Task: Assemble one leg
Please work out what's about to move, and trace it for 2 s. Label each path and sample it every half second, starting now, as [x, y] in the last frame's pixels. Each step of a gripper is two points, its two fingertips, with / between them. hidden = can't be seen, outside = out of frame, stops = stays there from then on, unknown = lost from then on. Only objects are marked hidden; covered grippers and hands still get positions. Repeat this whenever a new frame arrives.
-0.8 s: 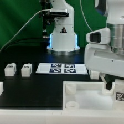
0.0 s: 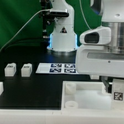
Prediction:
white square tabletop: [92, 98] [91, 96] [91, 95] [90, 94] [89, 98]
gripper: [112, 92]/outside [114, 92]/outside [120, 92]/[122, 97] [119, 91]/[117, 96] [120, 89]/[118, 99]

